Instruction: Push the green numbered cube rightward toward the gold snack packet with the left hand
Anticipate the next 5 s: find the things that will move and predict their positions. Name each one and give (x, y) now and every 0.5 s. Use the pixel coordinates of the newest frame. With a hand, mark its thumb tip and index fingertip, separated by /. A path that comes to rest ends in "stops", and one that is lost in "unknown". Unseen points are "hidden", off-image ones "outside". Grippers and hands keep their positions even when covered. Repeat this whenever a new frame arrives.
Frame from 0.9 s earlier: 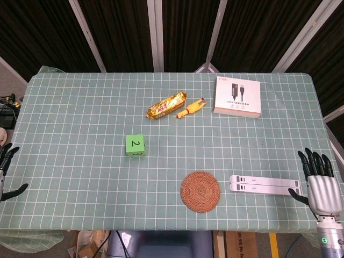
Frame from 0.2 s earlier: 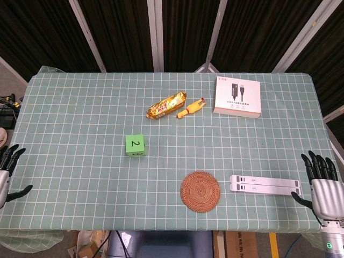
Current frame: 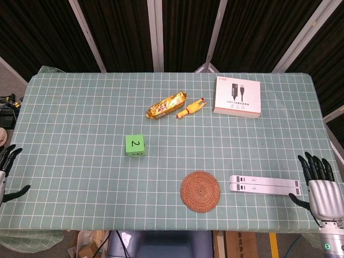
green numbered cube: (135, 146) (135, 146) (135, 146) (135, 146) (135, 146) (135, 146) (136, 146) (140, 146) (145, 147) (148, 146) (150, 146)
left robot hand: (30, 186)/(22, 149) (38, 166)/(39, 133) (64, 145)/(75, 132) (88, 148)/(96, 139) (106, 155)/(114, 149) (111, 156)/(118, 150) (118, 156)/(126, 149) (124, 160)/(132, 153) (132, 163)/(140, 156) (140, 162)/(148, 155) (147, 163)/(155, 156)
right robot hand: (289, 194)/(299, 156) (288, 193)/(297, 155) (283, 193)/(289, 156) (282, 191)/(288, 154) (284, 190)/(289, 153) (284, 190)/(289, 153) (285, 189)/(292, 152) (286, 189)/(295, 152) stops

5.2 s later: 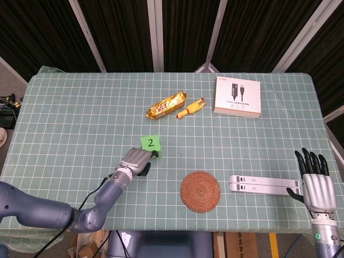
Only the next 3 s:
green numbered cube: (151, 146) (152, 146) (151, 140) stops
left robot hand: (149, 163)/(157, 156) (155, 162)/(163, 155) (152, 153)/(159, 144) (154, 148)/(160, 138) (158, 147)/(164, 135) (165, 145)/(171, 133) (140, 138)/(146, 119)
right robot hand: (287, 188)/(296, 151) (285, 189)/(292, 152) (284, 190)/(290, 153) stops

